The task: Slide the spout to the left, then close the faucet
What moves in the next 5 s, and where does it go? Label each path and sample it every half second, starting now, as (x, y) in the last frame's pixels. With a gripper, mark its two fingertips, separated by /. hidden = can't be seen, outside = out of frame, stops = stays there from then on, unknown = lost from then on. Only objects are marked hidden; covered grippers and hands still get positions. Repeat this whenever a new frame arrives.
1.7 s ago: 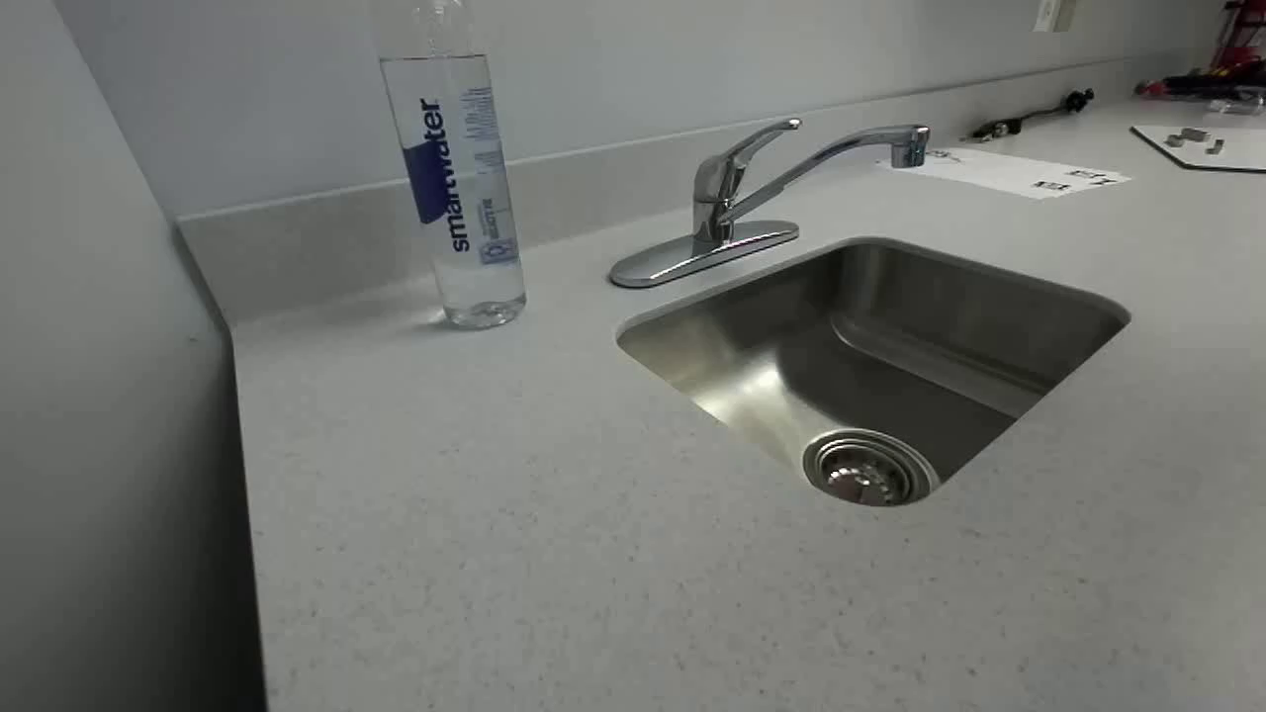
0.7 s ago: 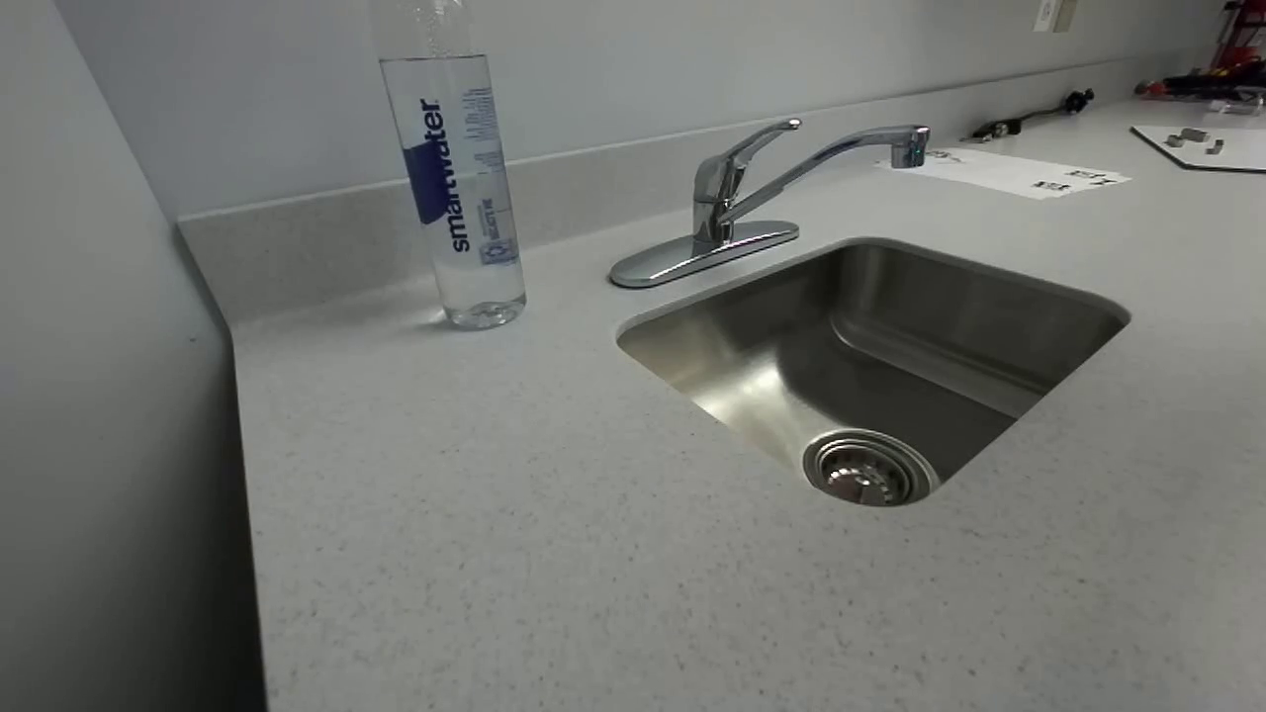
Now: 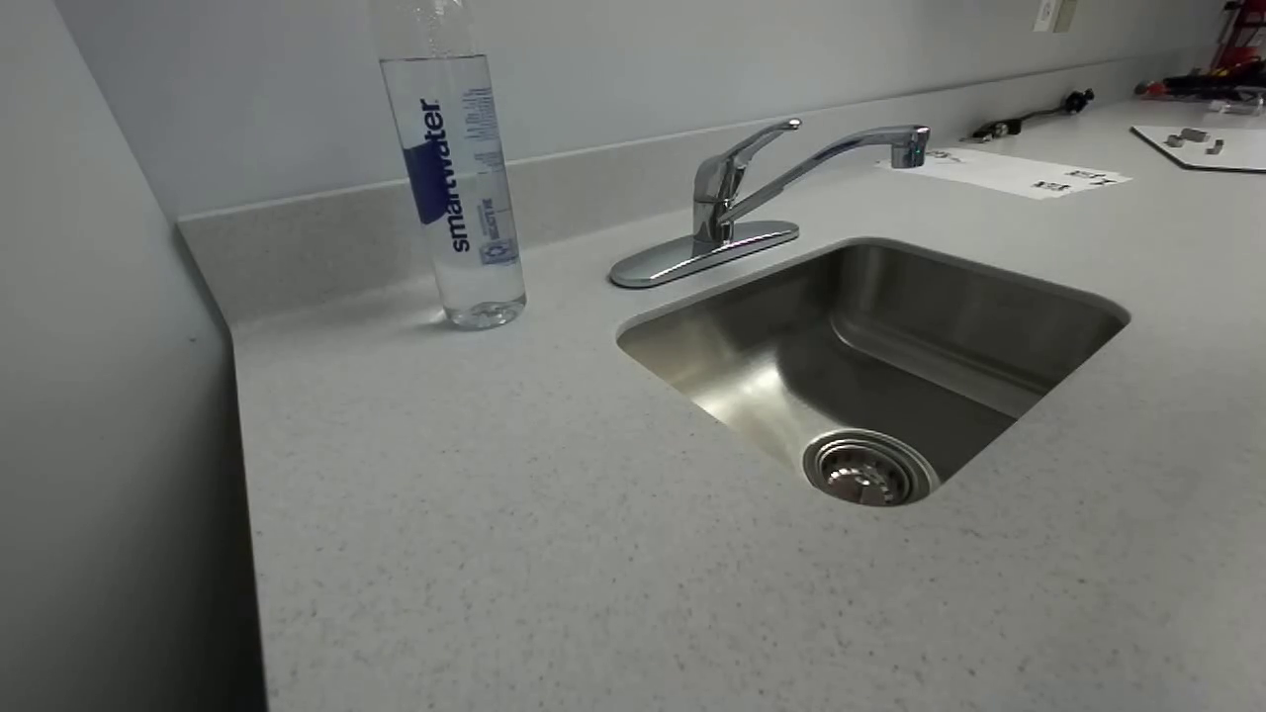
gripper: outside outside outside outside (988, 20)/(951, 7) (979, 34)/(941, 24) (980, 41)/(941, 32) (967, 107)/(930, 110) (942, 134)/(905, 145) (912, 154)/(872, 165) (902, 160)/(860, 168)

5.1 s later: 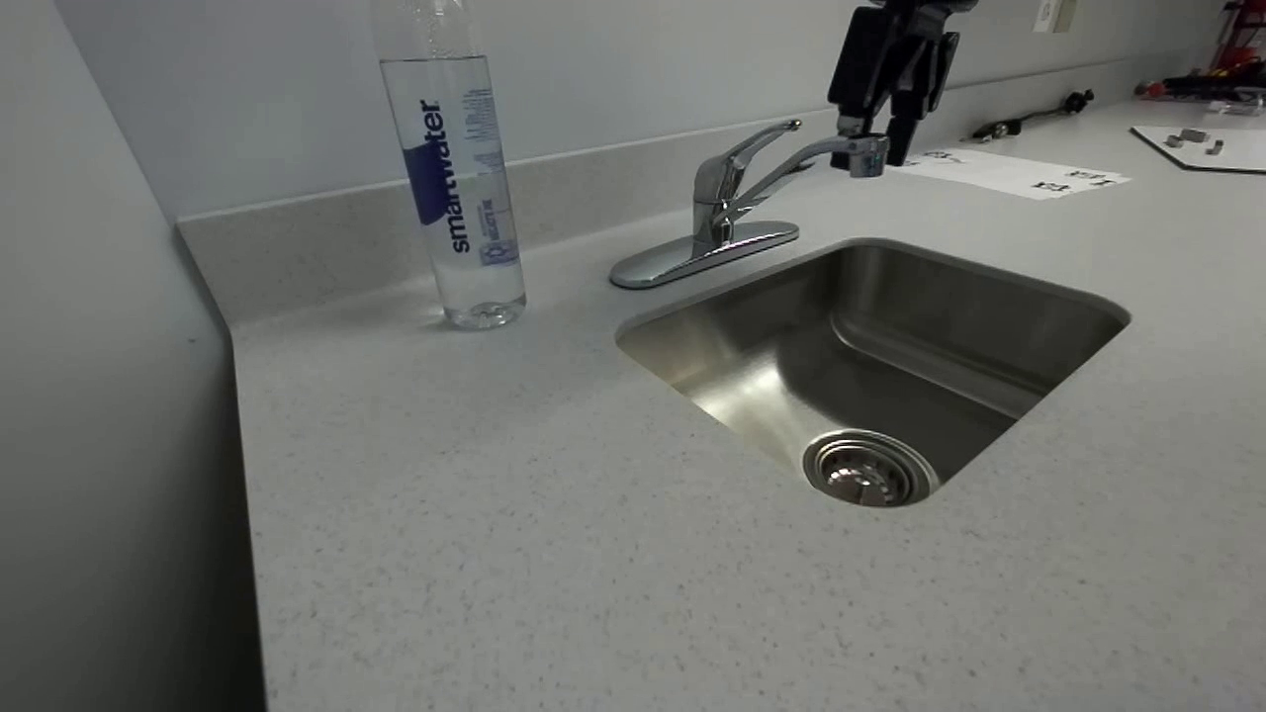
chrome faucet spout: (809, 172) (745, 179) (690, 182) (660, 180) (652, 178) (644, 177) stops
chrome faucet handle: (744, 156) (744, 156) (733, 152) (714, 144) (715, 142) (716, 139) (716, 138) (716, 138) (719, 140) (737, 149) (746, 154)
gripper: (888, 166)/(845, 173) (822, 184)/(774, 188) (762, 184)/(705, 185) (721, 180)/(659, 178) (692, 164)/(627, 159) (655, 110)/(583, 94) (643, 85)/(570, 65) (666, 90)/(598, 74) (702, 116)/(639, 103) (746, 151)/(686, 144) (769, 156)/(712, 151)

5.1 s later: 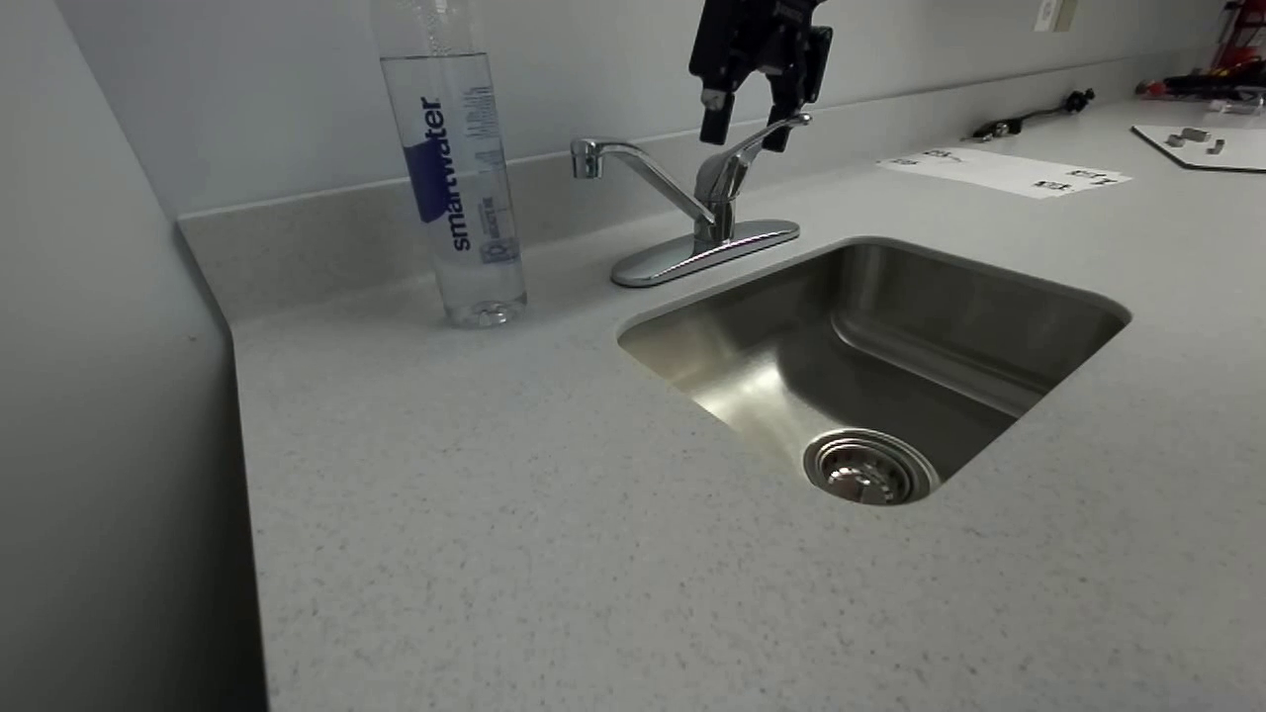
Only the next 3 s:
gripper: (772, 154)/(715, 149) (777, 122)/(723, 114) (772, 46)/(719, 26) outside outside outside outside

